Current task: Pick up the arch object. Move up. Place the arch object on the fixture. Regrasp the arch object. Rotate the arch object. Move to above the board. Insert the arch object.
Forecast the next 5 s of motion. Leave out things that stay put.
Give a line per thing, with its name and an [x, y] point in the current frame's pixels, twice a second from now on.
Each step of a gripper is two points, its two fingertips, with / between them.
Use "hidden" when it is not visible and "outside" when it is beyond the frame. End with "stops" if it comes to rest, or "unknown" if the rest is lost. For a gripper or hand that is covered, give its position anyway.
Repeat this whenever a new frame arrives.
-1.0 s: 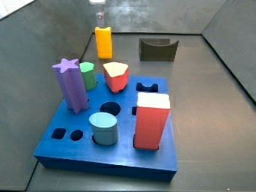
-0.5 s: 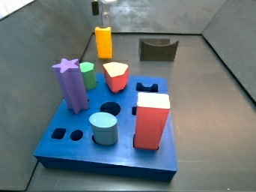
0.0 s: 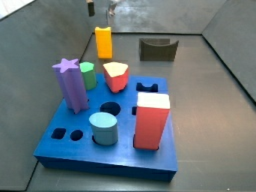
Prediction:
yellow arch block: [104, 42] [104, 42] [104, 42] [104, 42] [104, 42] [101, 37] [97, 22] [95, 10] hidden hidden hidden
gripper: [111, 24]/[94, 17] [114, 23]/[91, 19] [115, 21]/[89, 20] [114, 28]/[89, 28] [115, 40]/[90, 39] [108, 39]/[96, 39] [104, 22]/[92, 22] [100, 0]/[87, 0] outside outside outside

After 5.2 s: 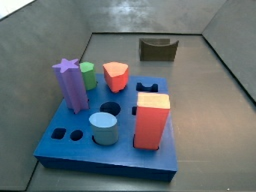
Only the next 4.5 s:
yellow arch block: hidden [130, 0] [139, 16] [148, 33] [149, 48] [148, 58] [147, 65] [148, 68] [150, 73] [150, 82]
gripper: outside outside [147, 2]/[124, 2] [157, 33]/[137, 34] [159, 52]/[140, 52] [158, 64]/[140, 64] [156, 70]/[139, 70] [157, 71]/[139, 70] [160, 78]/[143, 77] [158, 87]/[142, 86]

